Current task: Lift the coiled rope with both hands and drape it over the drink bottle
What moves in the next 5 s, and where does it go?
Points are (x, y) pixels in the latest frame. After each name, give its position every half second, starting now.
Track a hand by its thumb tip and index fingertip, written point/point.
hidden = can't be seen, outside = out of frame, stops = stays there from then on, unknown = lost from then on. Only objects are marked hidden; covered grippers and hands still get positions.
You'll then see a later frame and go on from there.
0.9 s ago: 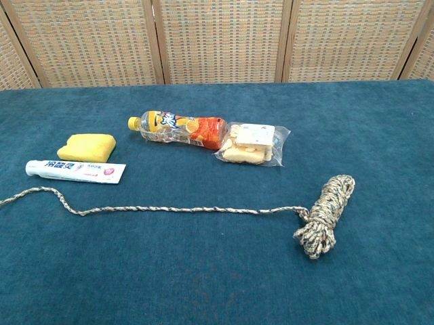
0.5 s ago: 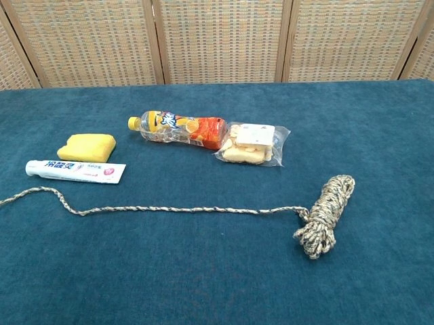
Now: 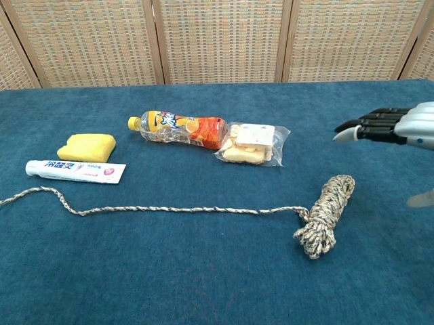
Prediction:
coiled speckled rope: (324, 215) (324, 215) (324, 214) (322, 207) (328, 209) (328, 210) (327, 210) (327, 207) (319, 188) (296, 127) (273, 61)
left robot hand: outside outside outside outside (20, 196)/(39, 166) (46, 200)/(55, 185) (58, 199)/(63, 192) (60, 198)/(64, 194) (56, 190)/(60, 187) (51, 171)/(55, 169) (56, 151)/(61, 148)
right robot hand: (408, 202)/(334, 139) (373, 217)/(311, 189) (352, 215)/(309, 197) (338, 204)/(315, 194) (344, 204)/(323, 196) (343, 204)/(320, 196) (342, 205)/(319, 196) (342, 202)/(320, 192) (334, 188)/(313, 175) (311, 136)/(294, 113) (287, 73)/(280, 47)

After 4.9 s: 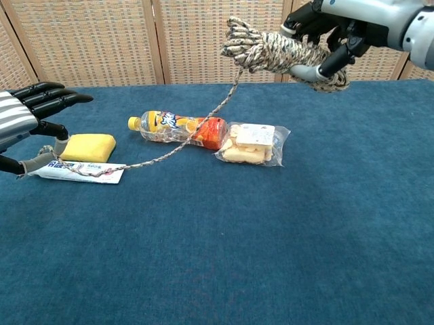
coiled speckled rope: (277, 57) (256, 79) (232, 95) (203, 116) (193, 140) (189, 137) (197, 62) (229, 24) (246, 14) stops
left robot hand: (52, 156)/(57, 153) (73, 130)/(79, 129) (111, 81)/(117, 77) (161, 13)/(167, 7) outside outside (115, 22)/(118, 16) (96, 63)/(100, 57) (76, 94)/(80, 88) (67, 108)/(76, 72) (63, 117)/(76, 51)
right robot hand: (292, 70)/(285, 42) (269, 86)/(263, 66) (245, 101)/(240, 83) (215, 124)/(210, 106) (205, 148)/(199, 129) (201, 147)/(194, 127) (208, 77)/(206, 53) (231, 32)/(232, 9) (246, 18)/(247, 0) (247, 20)/(248, 0) (247, 24)/(248, 1)

